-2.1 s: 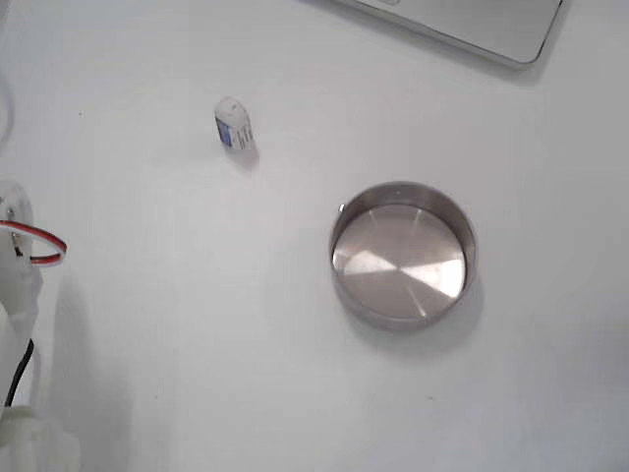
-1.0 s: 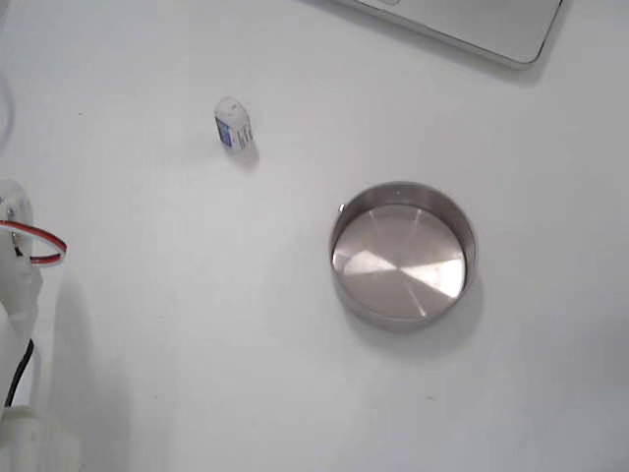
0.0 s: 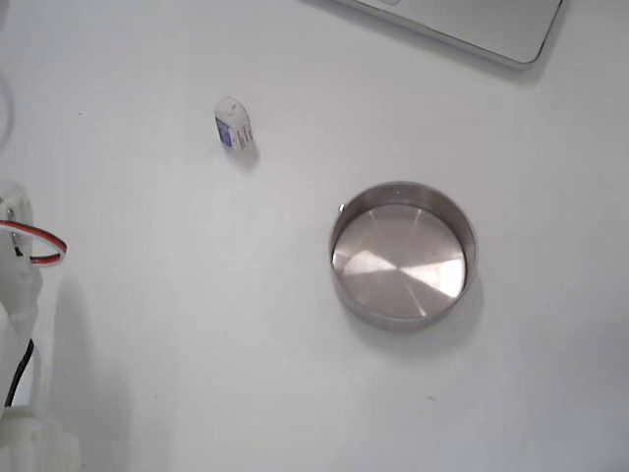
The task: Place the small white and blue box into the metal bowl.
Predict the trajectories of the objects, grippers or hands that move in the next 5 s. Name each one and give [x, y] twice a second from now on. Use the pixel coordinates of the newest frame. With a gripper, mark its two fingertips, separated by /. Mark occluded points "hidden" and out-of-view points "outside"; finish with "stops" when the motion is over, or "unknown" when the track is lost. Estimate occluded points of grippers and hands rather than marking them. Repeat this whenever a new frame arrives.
small white and blue box: [234, 124] [234, 124] [234, 124] [234, 124] [234, 124] [234, 124] [234, 124] [234, 124] [237, 120] [241, 114] [242, 111]
white robot gripper: [6, 183]/[14, 185] [6, 183]/[14, 185] [45, 130]/[51, 132] [94, 86]/[100, 88] [165, 93]/[173, 95] [165, 145]/[181, 151] [166, 147]/[215, 161] [183, 130]/[246, 148] [204, 120]/[267, 141] [224, 113]/[287, 136] [222, 97]/[292, 122]

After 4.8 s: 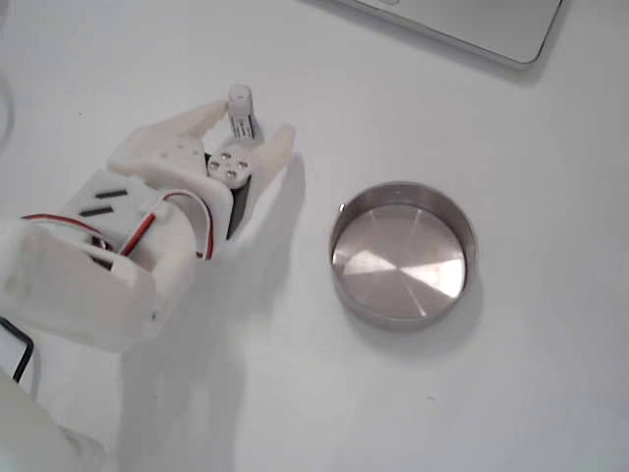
small white and blue box: [242, 112] [242, 110] [239, 109] [242, 105] [294, 109] [385, 170] [420, 241] [399, 275] [390, 289] stops
white robot gripper: [226, 104]/[289, 127] [217, 89]/[289, 114] [216, 85]/[263, 100] [233, 86]/[267, 97] [288, 87]/[319, 103] [383, 146]/[413, 172] [433, 209]/[456, 235] [419, 212]/[455, 245] [339, 134]/[361, 149] [121, 32]/[130, 34] [10, 98]/[18, 100]

